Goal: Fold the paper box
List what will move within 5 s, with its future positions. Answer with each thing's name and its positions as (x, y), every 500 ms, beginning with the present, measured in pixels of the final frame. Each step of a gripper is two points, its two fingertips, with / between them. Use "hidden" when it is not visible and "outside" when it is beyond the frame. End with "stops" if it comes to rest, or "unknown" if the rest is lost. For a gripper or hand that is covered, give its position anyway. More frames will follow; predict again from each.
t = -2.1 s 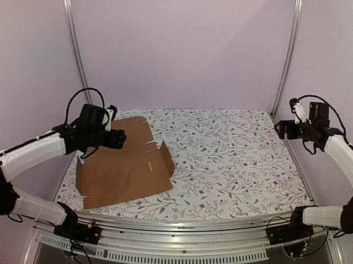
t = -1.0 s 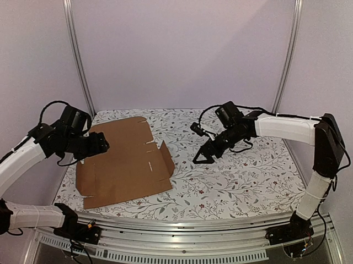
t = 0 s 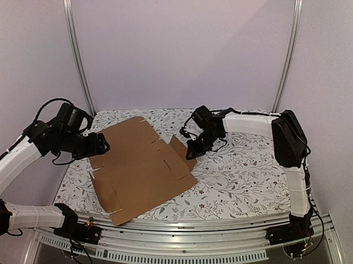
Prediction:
brown cardboard box blank: (140, 167) (163, 156) (177, 150) (177, 150) (176, 151) (174, 153) (170, 158) (169, 162) (179, 167) (191, 170) (191, 170)
robot's left gripper: (93, 152)/(110, 148) (117, 150)/(130, 158) (140, 154)/(143, 173) (153, 164)/(152, 174) (172, 176)/(172, 176) (217, 154)/(225, 157) (149, 139)/(161, 140) (138, 179)/(147, 181) (176, 195)/(184, 198) (186, 162)/(197, 165) (153, 127)/(164, 126)
robot's right gripper: (188, 157)/(189, 157) (222, 121)/(230, 117) (244, 154)/(248, 145) (245, 165)/(248, 156) (245, 164)/(248, 155) (256, 148)/(263, 143) (248, 143)/(260, 145) (226, 161)/(237, 165) (228, 157)/(241, 162) (247, 145)/(260, 148) (249, 147)/(260, 146)

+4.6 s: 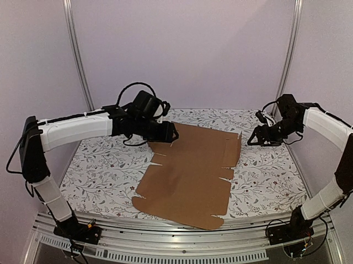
brown cardboard box blank: (191, 170) (191, 170) (191, 170) (191, 170) (189, 177) (185, 191) (188, 185) (191, 180) (194, 178) stops
robot's left gripper: (168, 138)/(179, 138) (153, 131)/(164, 131) (153, 133)/(163, 132) (150, 129)/(158, 129) (151, 141)/(152, 141) (138, 153)/(139, 153) (139, 154)/(139, 154) (146, 143)/(146, 144) (147, 144)/(148, 145) stops
robot's right gripper: (248, 144)/(261, 145) (249, 149)/(260, 147) (251, 152)/(261, 149) (250, 154)/(261, 151) (256, 154)/(266, 148) (258, 160)/(268, 151) (257, 160)/(267, 153) (255, 125)/(263, 118) (233, 127)/(238, 118) (223, 135)/(226, 123) (221, 120)/(225, 106)

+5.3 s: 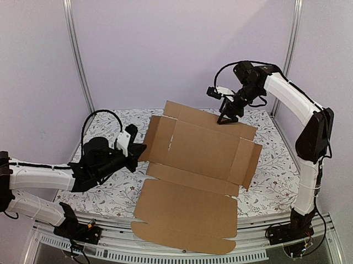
brown cardboard box blank: (194, 178) (192, 177) (191, 176) (189, 179) (190, 178) (189, 178) (186, 177) (184, 175) (182, 173) (179, 180) (178, 185)
robot's left gripper: (146, 146)/(146, 146) (144, 143)/(145, 144) (134, 118)/(145, 125) (157, 116)/(165, 125) (159, 113)/(167, 123) (159, 106)/(166, 118) (168, 115)/(169, 118) (172, 110)/(173, 111) (170, 106)/(183, 116) (119, 79)/(130, 89) (150, 108)/(156, 118)
robot's right gripper: (219, 123)/(221, 112) (220, 121)/(220, 118) (219, 122)/(219, 122) (217, 126)/(217, 125) (220, 126)/(220, 125) (221, 125)/(221, 125) (221, 125)/(221, 125) (219, 123)/(219, 123) (216, 123)/(216, 123) (214, 130)/(214, 129) (211, 135)/(211, 134)

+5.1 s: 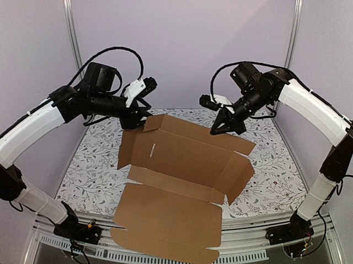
brown cardboard box blank: (179, 186) (180, 187) (183, 187) (183, 188) (184, 190) (185, 191) (186, 183) stops
robot's left gripper: (150, 108)/(155, 119) (157, 115)/(160, 126) (167, 124)/(168, 130) (176, 129)/(177, 134) (174, 134)/(174, 135) (166, 137)/(166, 138) (161, 133)/(162, 133) stops
robot's right gripper: (211, 133)/(211, 133) (210, 134)/(210, 133) (213, 138)/(213, 137) (214, 140)/(214, 139) (217, 137)/(215, 131) (245, 116)/(245, 112) (239, 129)/(240, 126) (232, 134)/(232, 128) (235, 130)/(232, 121) (234, 133)/(230, 123) (231, 138)/(228, 132)

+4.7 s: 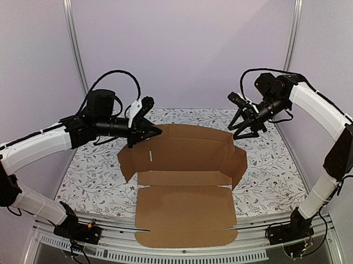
brown cardboard box blank: (185, 183) (184, 183) (188, 183) (190, 183) (190, 182) (190, 182) (189, 184) (190, 179) (189, 166) (185, 160) (180, 160)
robot's left gripper: (161, 131)/(161, 131) (160, 131)/(160, 132) (161, 129)/(161, 130) (162, 131)/(162, 132) (162, 130)/(162, 131) (162, 130)/(162, 131) (162, 133)/(163, 133) (151, 114)/(157, 127) (123, 135)/(136, 147) (132, 142)/(145, 151) (136, 136)/(143, 140)
robot's right gripper: (233, 138)/(228, 129) (231, 140)/(228, 134) (230, 140)/(227, 132) (222, 130)/(221, 127) (221, 128)/(221, 127) (208, 133)/(206, 123) (200, 133)/(200, 128) (202, 132)/(202, 131) (230, 108)/(230, 108) stops

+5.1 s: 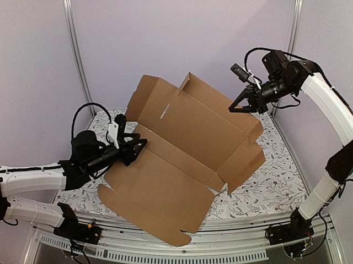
brown cardboard box blank: (180, 160) (178, 159) (179, 160) (180, 160) (185, 161) (184, 161) (182, 161) (183, 162) (181, 160) (173, 157) (170, 157)
robot's left gripper: (139, 135)/(147, 141) (122, 121)/(135, 128) (136, 130)/(146, 136) (147, 135)/(152, 139) (162, 145)/(169, 152) (159, 143)/(169, 153) (101, 125)/(114, 134) (121, 134)/(130, 139) (132, 134)/(136, 139) (137, 134)/(136, 139) (132, 138)/(130, 146)
robot's right gripper: (230, 110)/(230, 109) (229, 109)/(229, 109) (230, 111)/(230, 111) (230, 111)/(230, 110) (230, 112)/(230, 112) (231, 113)/(231, 113) (230, 116)/(230, 116) (239, 119)/(239, 119) (239, 117)/(239, 117) (235, 111)/(235, 110) (236, 110)/(236, 109)

